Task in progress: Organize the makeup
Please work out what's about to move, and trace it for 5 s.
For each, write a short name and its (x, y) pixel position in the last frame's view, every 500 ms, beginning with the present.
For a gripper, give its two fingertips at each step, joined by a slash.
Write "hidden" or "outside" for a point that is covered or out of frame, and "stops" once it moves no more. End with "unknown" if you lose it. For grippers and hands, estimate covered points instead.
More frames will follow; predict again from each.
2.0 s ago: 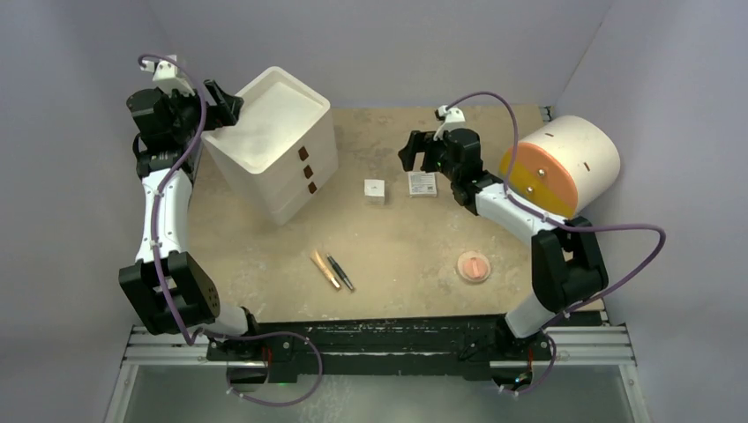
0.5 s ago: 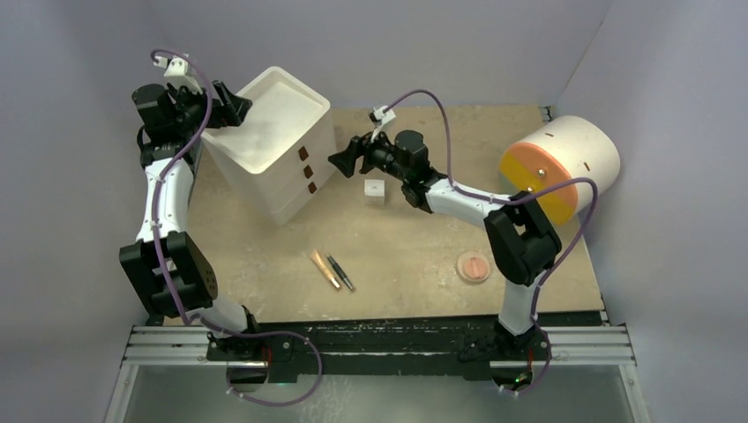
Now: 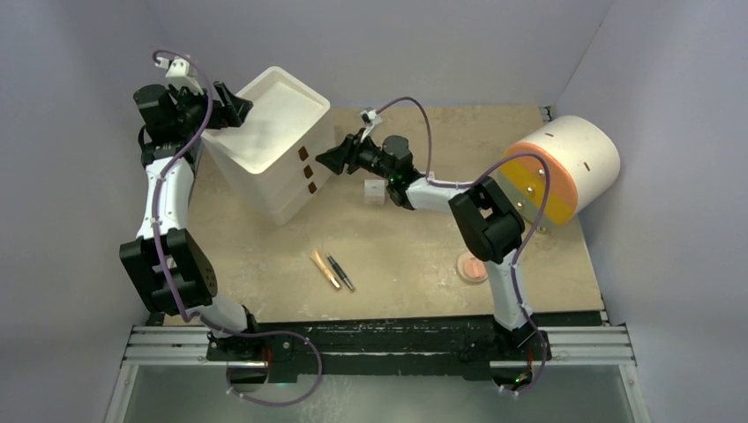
white three-drawer organizer: (273, 143) (273, 143) (271, 143) (269, 142) (268, 141) (269, 141) (282, 139) stops
robot's left gripper: (221, 102)/(249, 103) (221, 102)/(249, 102) (220, 101)/(249, 101) (218, 100)/(247, 101) (218, 99)/(247, 100) (221, 101)/(244, 100) (237, 99)/(240, 99) stops
robot's right gripper: (317, 158)/(326, 153) (302, 152)/(310, 146) (291, 161)/(300, 153) (295, 155)/(295, 155) (303, 159)/(303, 159) (320, 165)/(320, 165) (353, 154)/(353, 154) (366, 157)/(367, 157) (372, 166)/(399, 158) (364, 184)/(390, 178) (362, 188)/(380, 183)

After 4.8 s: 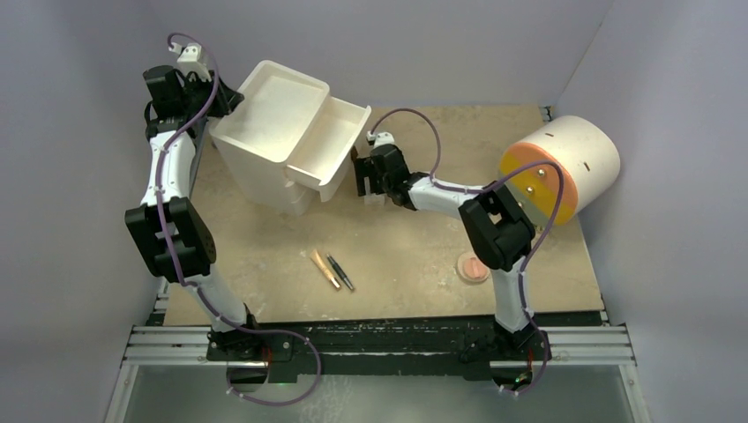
small white cube box: (374, 192) (374, 192) hidden hidden hidden hidden (347, 124) stops
robot's right gripper: (360, 185)/(385, 179) (363, 188)/(381, 183) (376, 159)/(396, 152) (346, 116)/(366, 107) (324, 116)/(342, 107) (325, 121)/(342, 110) (333, 110)/(351, 99) (341, 117)/(370, 101) (388, 146)/(419, 140) (400, 173)/(428, 171) (404, 175)/(432, 173)

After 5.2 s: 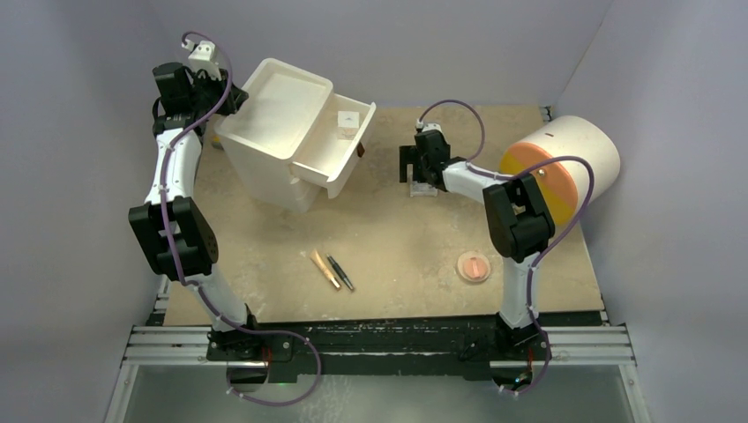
flat white labelled box: (422, 183) (422, 183) (423, 183) (424, 166) hidden (335, 140) (334, 145) (332, 151) (331, 156) (323, 152) hidden
robot's right gripper: (406, 175)/(435, 174) (410, 184)/(439, 184) (411, 181)/(435, 181) (410, 162)/(435, 161) (363, 102)/(391, 95) (322, 135)/(345, 120) (318, 147)/(338, 129) (321, 152)/(344, 129) (388, 127)/(418, 119) (363, 146)/(390, 138) (326, 140)/(353, 130)

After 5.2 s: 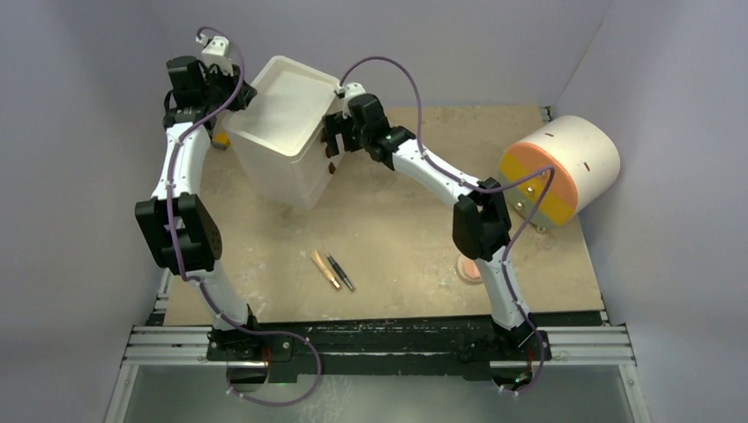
robot's right gripper: (327, 146)/(354, 136) (327, 188)/(346, 173) (336, 160)/(349, 150) (335, 164)/(343, 157) (337, 160)/(343, 155) (335, 153)/(340, 148) (335, 150)/(335, 150) (358, 155)/(358, 155) (380, 155)/(380, 155) (418, 159)/(418, 159) (392, 164)/(412, 158)

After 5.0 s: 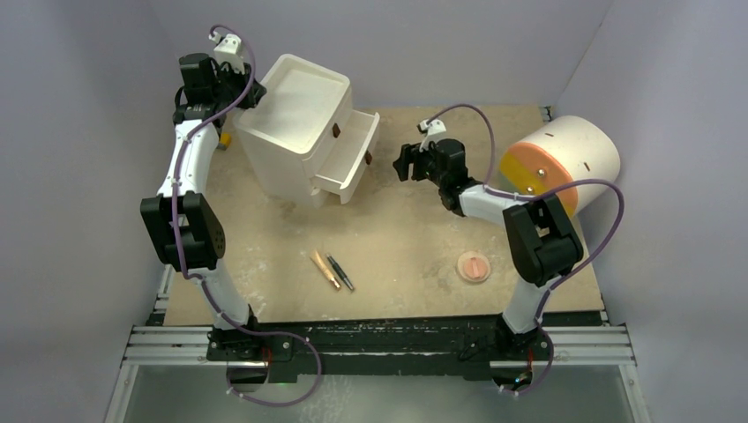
robot's right gripper: (394, 164)/(414, 158) (370, 163)/(382, 158) (364, 157)/(372, 153) (364, 156)/(365, 156) (376, 165)/(376, 165) (395, 157)/(395, 157) (410, 164)/(415, 164) (355, 192)/(365, 183) (339, 230)/(347, 218) (333, 268)/(340, 255) (337, 268)/(344, 256)

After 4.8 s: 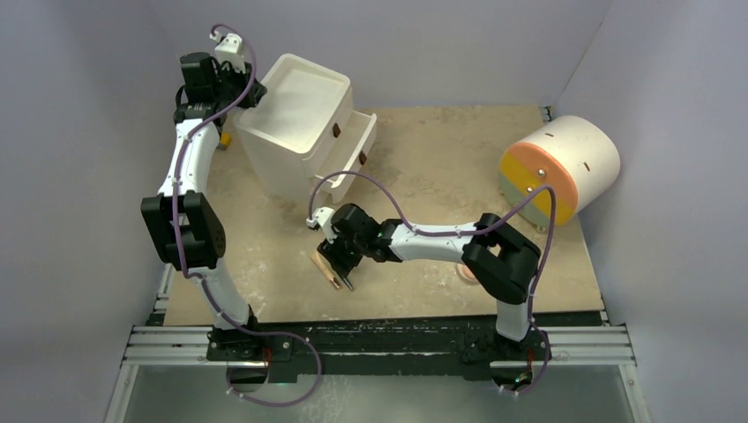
dark makeup pencil: (340, 272) (340, 272) (343, 269) (344, 236) (335, 177) (336, 153) (342, 144) hidden hidden hidden hidden
robot's right gripper: (335, 268)/(343, 255) (336, 270)/(344, 259) (340, 267)/(341, 265) (343, 243)/(346, 240) (325, 160)/(329, 159) (346, 150)/(350, 151) (344, 133)/(347, 135) (340, 134)/(355, 144) (323, 163)/(343, 159) (322, 252)/(330, 239) (319, 280)/(325, 267)

